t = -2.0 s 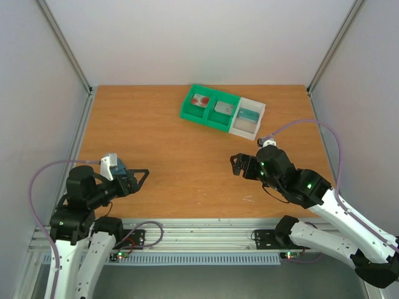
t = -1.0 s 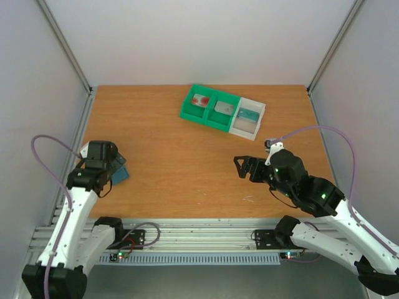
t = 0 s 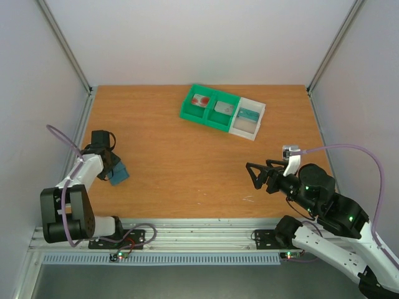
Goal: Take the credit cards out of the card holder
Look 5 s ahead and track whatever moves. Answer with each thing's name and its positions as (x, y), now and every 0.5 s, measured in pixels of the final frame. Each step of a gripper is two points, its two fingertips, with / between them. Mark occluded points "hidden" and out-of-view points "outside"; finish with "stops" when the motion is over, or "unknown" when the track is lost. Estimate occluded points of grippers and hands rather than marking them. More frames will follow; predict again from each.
blue card holder: (117, 171) (118, 172) (134, 165) (154, 164) (178, 172) (194, 179) stops
robot's left gripper: (102, 172)/(112, 161) (107, 173)/(116, 165) (124, 167)/(131, 161) (145, 162)/(153, 158) (170, 172)/(177, 169) (184, 182)/(191, 179) (164, 173)/(174, 168) (150, 177)/(161, 172) (149, 179)/(160, 174) (148, 180)/(160, 175) (151, 181)/(162, 177)
robot's right gripper: (245, 169)/(266, 155) (246, 169)/(268, 156) (243, 169)/(265, 156) (237, 169)/(259, 157) (229, 171)/(250, 160) (218, 175)/(227, 170) (199, 183)/(205, 179) (190, 179)/(194, 175) (190, 177)/(194, 173) (193, 175)/(194, 173) (197, 176)/(197, 176)

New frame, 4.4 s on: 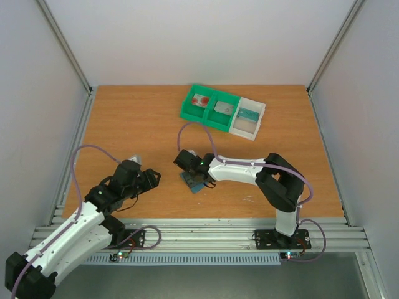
blue card holder: (193, 179) (193, 181) (193, 182) (191, 182) (191, 186) (193, 191) (197, 192) (199, 191) (195, 193) (187, 196) (192, 194)
robot's left gripper: (148, 180)/(160, 175) (150, 181)/(161, 176) (166, 182)/(175, 178) (175, 178)/(182, 173) (181, 178)/(182, 177) (183, 183)/(185, 182) (183, 184)/(189, 181) (176, 181)/(187, 177) (176, 187)/(186, 182) (177, 187)/(187, 183) (177, 188)/(184, 185)
robot's right gripper: (193, 175)/(194, 174) (197, 176)/(197, 176) (194, 175)/(194, 175) (191, 175)/(191, 175) (191, 178)/(191, 178) (203, 182)/(203, 182) (207, 183)/(207, 183) (209, 182)/(209, 182) (200, 184)/(200, 184) (192, 183)/(192, 183) (203, 182)/(203, 182)

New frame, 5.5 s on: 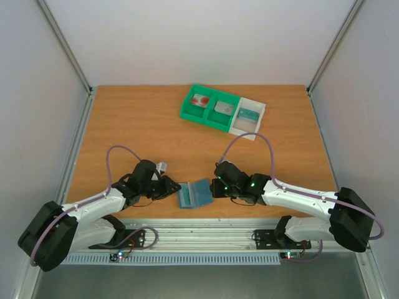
robot's left gripper: (179, 189)/(181, 188) (180, 188)/(180, 188) (180, 188)/(180, 187) (179, 188)/(179, 188) (170, 189)/(176, 186) (175, 188)/(180, 186) (175, 192)/(178, 191) stops
robot's right gripper: (210, 186)/(212, 185) (207, 183)/(215, 179) (193, 186)/(198, 183) (189, 192)/(193, 190) (192, 194)/(195, 192) stops

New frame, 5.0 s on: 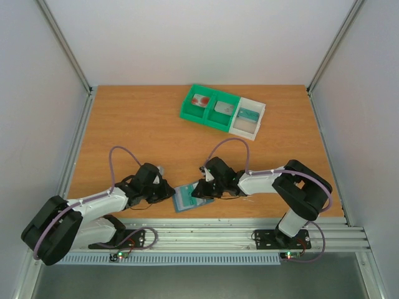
teal VIP card: (188, 196) (191, 193) (200, 189) (200, 186) (195, 192) (192, 196) (190, 191) (183, 178) (177, 167) (175, 162) (175, 162)
robot's left gripper: (173, 193)/(175, 192) (174, 192)/(176, 191) (174, 192)/(178, 190) (175, 181)/(184, 180) (181, 186)/(186, 187) (187, 187)/(187, 187) (186, 184)/(186, 184) (178, 173)/(178, 173) (168, 162)/(168, 162) (166, 158)/(166, 158) (166, 158)/(166, 158)
robot's right gripper: (192, 193)/(193, 193) (195, 189)/(195, 189) (204, 187)/(204, 187) (203, 183)/(203, 183) (198, 192)/(198, 192) (196, 192)/(196, 192) (196, 192)/(196, 188) (193, 183)/(200, 176) (186, 173)/(189, 172) (183, 171)/(184, 170) (183, 170)/(183, 170)

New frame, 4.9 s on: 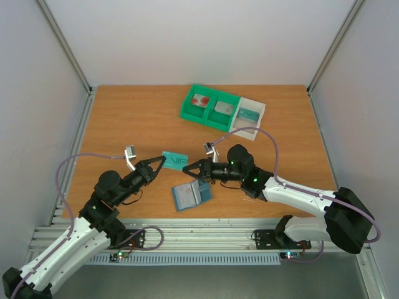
teal VIP card: (175, 161) (176, 163) (186, 165) (211, 148) (236, 132) (249, 122) (249, 114) stops
robot's left gripper: (166, 157)/(166, 157) (164, 160)/(166, 157) (155, 165)/(167, 159) (144, 167)/(164, 166) (139, 168)/(161, 171) (136, 168)/(158, 172) stops
robot's right gripper: (183, 171)/(183, 170) (184, 171)/(184, 171) (194, 172)/(194, 172) (216, 154)/(216, 154) (235, 137)/(235, 137) (252, 124)/(252, 124) (250, 112)/(250, 112) (248, 111)/(248, 111) (250, 110)/(250, 110) (251, 110)/(252, 110) (252, 111)/(253, 111)

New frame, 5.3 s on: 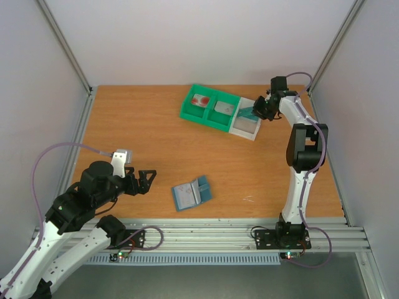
robot's left gripper: (135, 168)/(157, 172) (135, 168)/(157, 172) (135, 169)/(157, 173) (134, 168)/(157, 172) (135, 170)/(157, 172) (155, 181)/(171, 179) (166, 186)/(178, 183) (167, 190)/(177, 187) (169, 190)/(179, 187) stops
robot's right gripper: (252, 110)/(254, 110) (251, 105)/(251, 105) (250, 112)/(250, 112) (247, 110)/(247, 110) (239, 119)/(244, 119) (219, 152)/(223, 150) (197, 177)/(200, 174) (188, 191)/(192, 188) (191, 191)/(194, 189) (192, 195)/(194, 194) (188, 197)/(190, 196)

